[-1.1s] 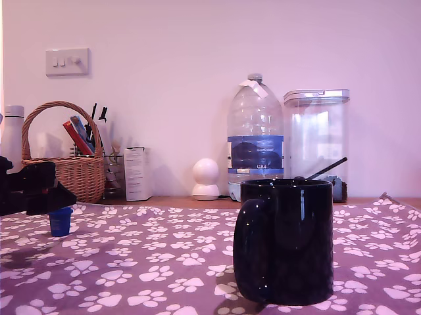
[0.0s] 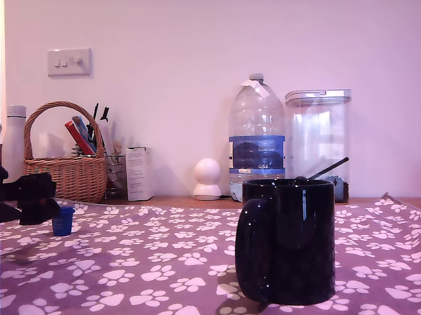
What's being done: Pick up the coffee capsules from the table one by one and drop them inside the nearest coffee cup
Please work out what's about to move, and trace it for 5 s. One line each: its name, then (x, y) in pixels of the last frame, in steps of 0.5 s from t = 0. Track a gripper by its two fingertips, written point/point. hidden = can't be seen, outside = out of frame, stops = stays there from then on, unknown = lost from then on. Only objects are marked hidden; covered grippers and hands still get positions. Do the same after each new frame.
blue coffee capsule: (61, 221) (61, 221) hidden (61, 221) (66, 220) (81, 204) (111, 168) (139, 140) (176, 104) (185, 105) (227, 97)
black robot gripper: (61, 211)/(36, 210) (67, 218)/(30, 216) (79, 226)/(43, 224) (78, 228)/(47, 227) (81, 228)/(55, 227) (95, 214)/(73, 212) (125, 178)/(106, 177) (155, 153)/(135, 153) (193, 120)/(172, 124) (202, 122)/(178, 126) (243, 113)/(220, 119)

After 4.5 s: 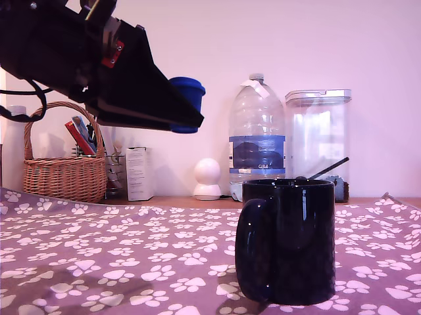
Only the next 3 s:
blue coffee capsule: (185, 105) (227, 97) (263, 104) (279, 129) hidden hidden hidden
black robot gripper: (202, 122)/(178, 126) (243, 113)/(220, 119) (278, 120)/(255, 124) (290, 148)/(267, 147) (292, 162)/(269, 161) (287, 163)/(271, 164) (279, 162)/(274, 164)

